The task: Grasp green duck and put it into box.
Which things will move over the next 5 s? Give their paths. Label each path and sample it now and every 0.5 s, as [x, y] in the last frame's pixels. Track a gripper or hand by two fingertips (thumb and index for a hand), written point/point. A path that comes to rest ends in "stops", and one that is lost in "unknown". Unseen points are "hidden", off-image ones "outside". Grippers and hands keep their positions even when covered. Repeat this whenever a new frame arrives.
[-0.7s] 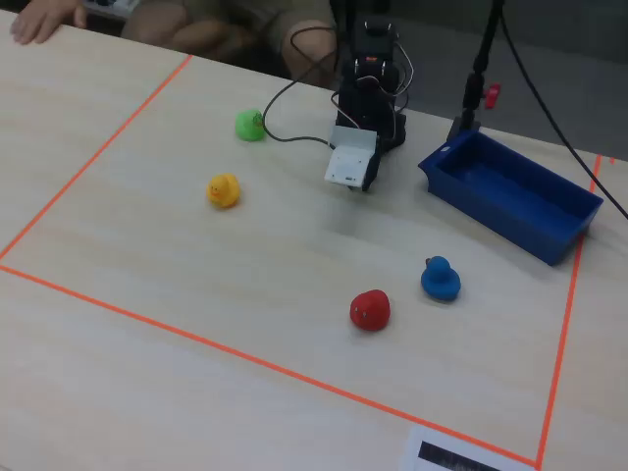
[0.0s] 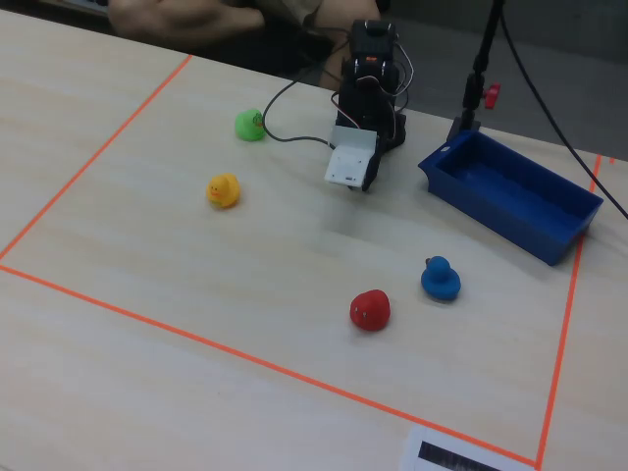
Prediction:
black robot gripper: [351, 188]/[364, 191] [349, 188]/[361, 191] [346, 188]/[359, 190] [314, 166]/[335, 177] [248, 81]/[264, 93] [223, 59]/[221, 77] [220, 82]/[213, 103] [221, 111]/[210, 134] [231, 111]/[219, 133] [240, 112]/[228, 134] [251, 117]/[239, 140]

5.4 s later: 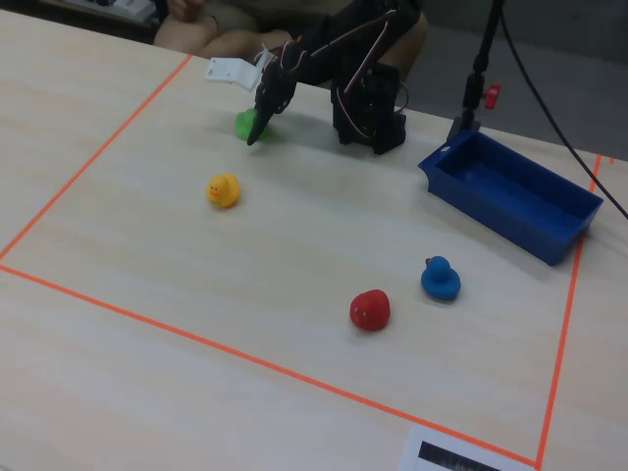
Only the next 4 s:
green rubber duck: [250, 126] [249, 122] [236, 104] [307, 106] [437, 126] hidden [522, 192] [532, 197] [532, 197]
black robot gripper: [259, 123]/[249, 144] [253, 120]/[246, 136] [238, 104]/[232, 118] [304, 107]/[308, 117] [427, 129]/[446, 132] [496, 165]/[522, 166] [451, 162]/[483, 159] [345, 112]/[357, 114] [344, 166]/[354, 169]
human hand on the left: [199, 3]/[188, 12] [204, 6]/[191, 15] [141, 23]/[119, 40] [101, 32]/[75, 52] [97, 30]/[75, 48] [96, 29]/[75, 46] [104, 32]/[83, 52] [123, 37]/[104, 68] [121, 37]/[103, 68]

